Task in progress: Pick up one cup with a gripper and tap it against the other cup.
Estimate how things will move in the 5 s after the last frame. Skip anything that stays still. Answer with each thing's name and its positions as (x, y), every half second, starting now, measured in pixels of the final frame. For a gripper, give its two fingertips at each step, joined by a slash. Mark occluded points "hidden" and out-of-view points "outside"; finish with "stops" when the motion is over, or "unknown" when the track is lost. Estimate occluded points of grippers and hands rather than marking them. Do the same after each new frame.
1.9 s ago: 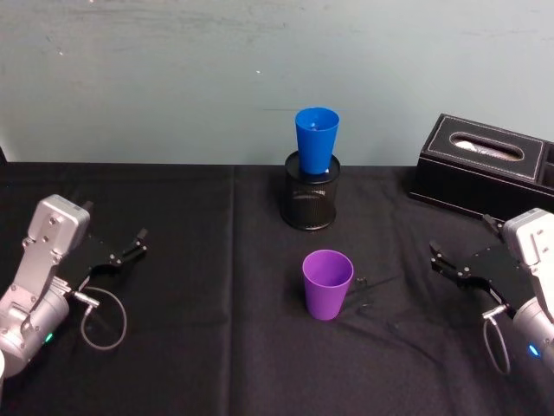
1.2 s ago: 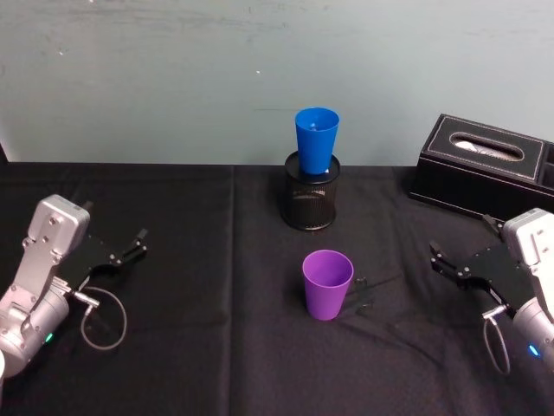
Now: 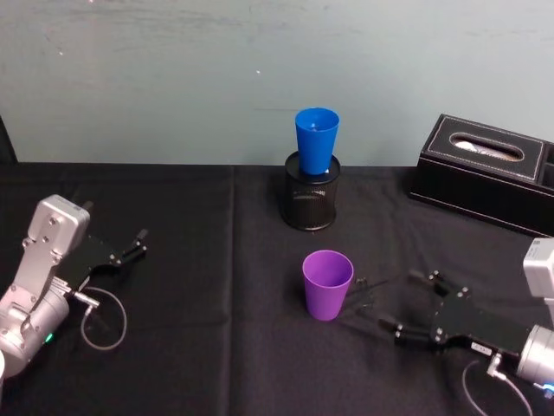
robot's right gripper: (381, 323)/(408, 281) (351, 322)/(377, 280) (334, 316)/(361, 276) (316, 298)/(344, 261) (305, 297)/(332, 261) (307, 294)/(331, 262) stops

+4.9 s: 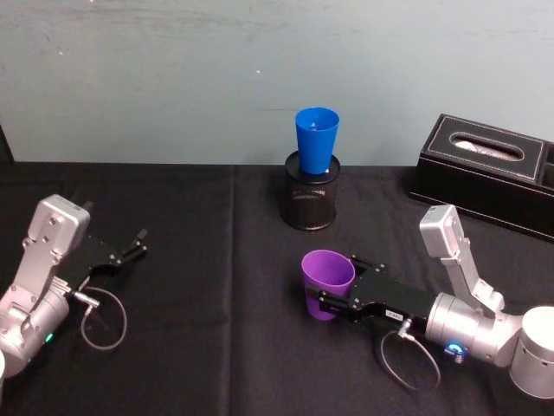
purple plastic cup: (326, 284) (331, 266) (335, 247) (339, 217) (337, 211) (337, 211) (337, 211) (337, 211) (337, 211) (337, 211) (326, 194)
robot's right gripper: (309, 290)/(329, 264) (309, 290)/(329, 263) (317, 252)/(337, 226) (321, 224)/(339, 196) (319, 218)/(337, 190) (319, 218)/(338, 191) (320, 218)/(338, 191) (320, 219)/(338, 191) (320, 219)/(338, 191) (320, 219)/(338, 191) (308, 199)/(328, 173)

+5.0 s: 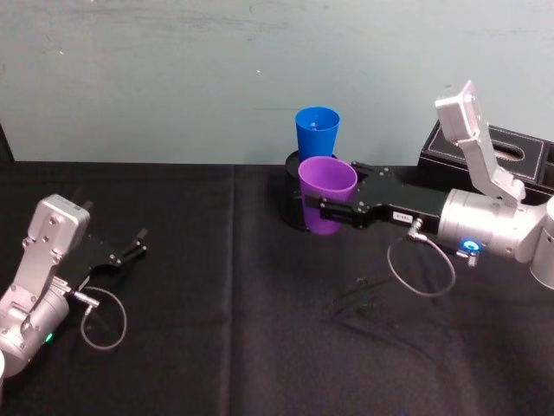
purple plastic cup: (326, 194) (322, 172) (318, 159) (316, 148) stops
robot's right gripper: (308, 199)/(328, 173) (303, 171)/(325, 152) (298, 161)/(321, 143) (297, 148)/(321, 131) (296, 142)/(320, 124) stops

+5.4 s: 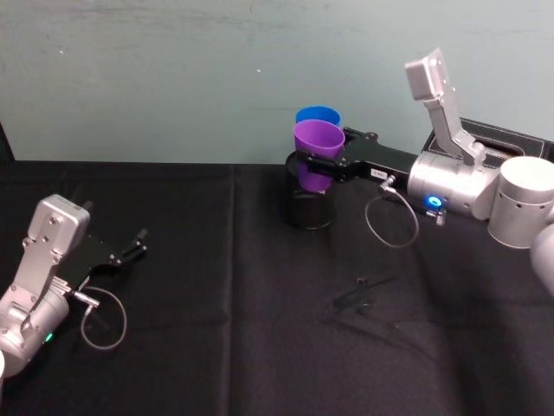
purple plastic cup: (318, 155) (329, 185) (327, 213) (327, 226) (327, 227) (327, 226) (327, 226) (327, 226) (327, 227) (326, 233) (327, 254)
robot's right gripper: (300, 157)/(322, 138) (312, 190)/(330, 166) (311, 221)/(328, 193) (310, 236)/(326, 206) (310, 234)/(327, 205) (310, 234)/(327, 205) (310, 234)/(327, 204) (310, 234)/(327, 204) (310, 234)/(327, 204) (308, 241)/(325, 211) (311, 266)/(326, 234)

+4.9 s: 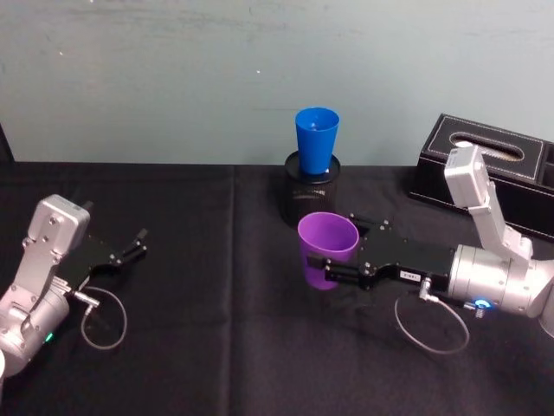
purple plastic cup: (326, 250) (328, 274) (329, 282) stops
robot's right gripper: (310, 260)/(326, 228) (312, 285)/(327, 253) (313, 292)/(329, 261) (313, 295)/(329, 265) (313, 295)/(329, 265) (313, 295)/(329, 265) (313, 295)/(329, 265) (313, 295)/(329, 265) (313, 295)/(329, 265) (311, 300)/(333, 258) (341, 224)/(377, 192)

